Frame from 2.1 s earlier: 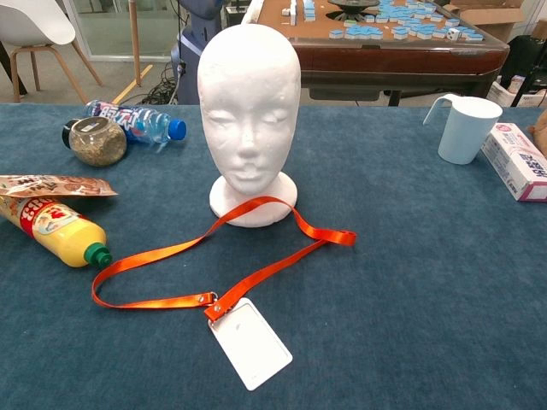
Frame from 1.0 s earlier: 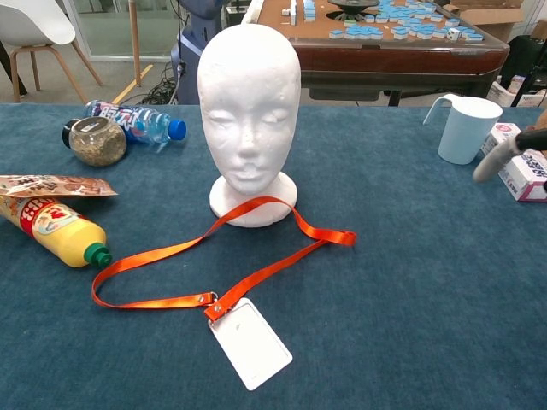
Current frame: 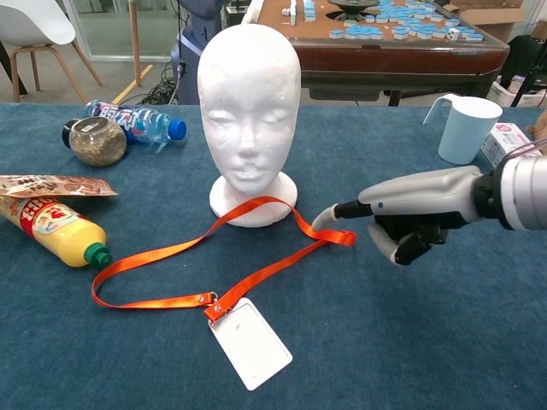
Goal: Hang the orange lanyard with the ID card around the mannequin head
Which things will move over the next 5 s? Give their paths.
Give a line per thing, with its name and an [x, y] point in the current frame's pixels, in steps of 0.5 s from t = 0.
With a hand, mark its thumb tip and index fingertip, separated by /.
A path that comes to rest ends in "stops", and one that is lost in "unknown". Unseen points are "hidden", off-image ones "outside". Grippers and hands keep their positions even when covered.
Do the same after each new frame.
orange lanyard with ID card: [232, 291] [232, 291] [238, 298] [264, 308] stops
left robot hand: outside outside outside outside outside [19, 202]/[55, 170] [103, 230]/[136, 205] [140, 249]/[163, 231] [155, 261]/[169, 248] [160, 265]/[169, 254] [166, 257]/[168, 253]
right robot hand: [371, 226]/[315, 228] [345, 242]/[300, 244] [385, 261]/[333, 260] [464, 287]/[395, 243] [479, 270]/[408, 153] [516, 203]/[456, 71] [531, 219]/[468, 93] [537, 233]/[475, 108] [545, 240]/[487, 115] [545, 242]/[493, 120] [545, 246]/[498, 126]

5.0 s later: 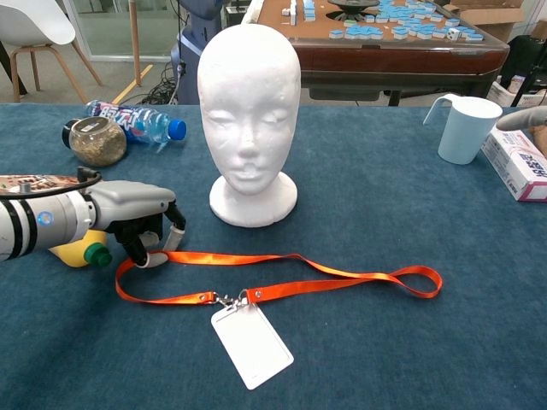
orange lanyard with ID card: [265, 308] [265, 308] [266, 307] [266, 307] [266, 307] [266, 307] [266, 307] [266, 307] [268, 306] [269, 291] [275, 236]
left robot hand: [166, 257]/[168, 253] [169, 257]/[171, 252] [174, 256]/[175, 251] [171, 255]/[173, 251] [169, 256]/[172, 252] [170, 258]/[173, 254] [171, 260]/[173, 255] [170, 261]/[173, 256] [170, 259]/[171, 254] [163, 229]/[165, 224] [160, 134]/[163, 127]
right robot hand: [545, 246]/[498, 126] [521, 251]/[476, 151] [478, 259]/[438, 193] [406, 252]/[388, 213] [360, 265]/[354, 237] [337, 269]/[336, 244] [330, 272]/[332, 251] [329, 271]/[336, 259] [331, 262]/[338, 258] [343, 229]/[352, 224] [395, 108]/[405, 102]

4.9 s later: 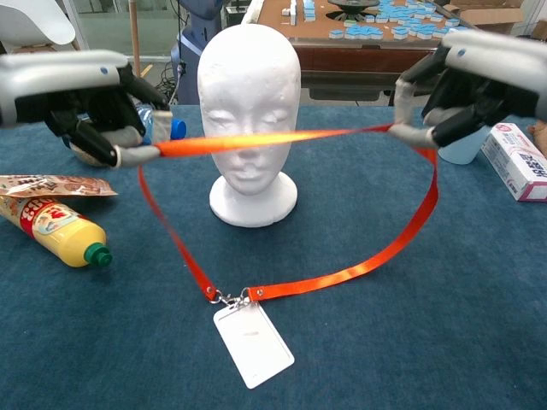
orange lanyard with ID card: [276, 250] [265, 187] [245, 149] [226, 134] [219, 130] [218, 133] [231, 189] [228, 211] stops
left robot hand: [158, 151]/[161, 144] [160, 86]/[162, 78] [146, 61]/[147, 54] [133, 49]/[133, 42] [133, 46]/[133, 39] [140, 52]/[140, 46] [136, 67]/[137, 17] [95, 82]/[102, 23] [29, 125]/[54, 88] [27, 173]/[70, 149] [85, 198]/[132, 177]
right robot hand: [391, 129]/[401, 124] [391, 50]/[403, 44] [355, 19]/[367, 12] [321, 5]/[330, 0] [311, 7]/[320, 3] [310, 18]/[316, 11] [303, 33]/[317, 2] [344, 35]/[365, 0] [438, 50]/[466, 0] outside outside

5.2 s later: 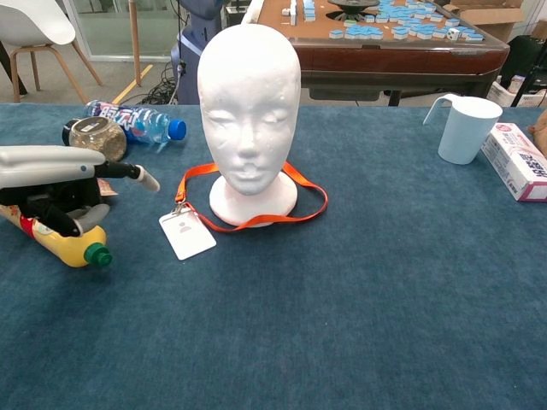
orange lanyard with ID card: [228, 211] [228, 211] [229, 212] [240, 225] [248, 235] [251, 238] [249, 239] [245, 239] [243, 239] [243, 239] [265, 239]
left robot hand: [108, 208]/[157, 189] [126, 216]/[168, 201] [135, 228]/[171, 212] [148, 247]/[187, 230] [173, 266]/[220, 247] [200, 279]/[249, 259] [210, 293]/[257, 273] [182, 292]/[232, 272] [140, 261]/[188, 242] [132, 266]/[174, 246] [176, 281]/[220, 261]

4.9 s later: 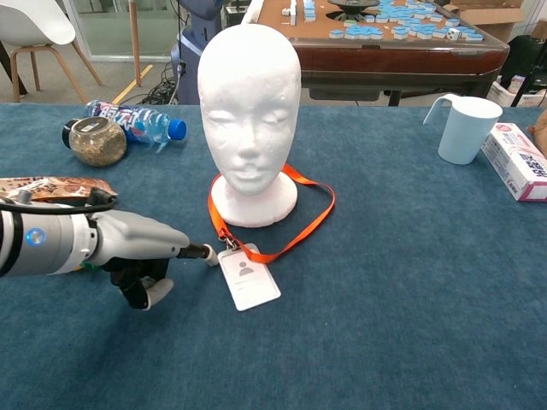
orange lanyard with ID card: [262, 242] [275, 226] [275, 229] [273, 239] [273, 239] [271, 244] [262, 262] [258, 262] [258, 262] [258, 262] [263, 263]
left robot hand: [171, 283]/[215, 263] [195, 272]/[242, 251] [206, 254]/[252, 231] [210, 255]/[253, 231] [221, 260]/[259, 237] [221, 273]/[259, 248] [227, 295]/[273, 269] [213, 290]/[265, 266] [161, 305]/[209, 291] [154, 323]/[202, 309] [164, 330]/[213, 316]

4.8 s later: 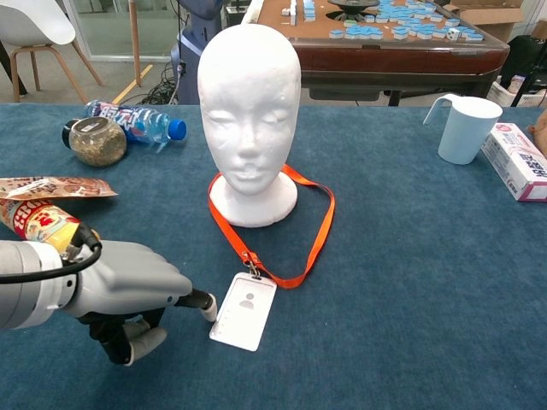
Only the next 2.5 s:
left robot hand: [164, 332]/[212, 319] [164, 325]/[215, 311] [72, 260]/[132, 233] outside outside outside

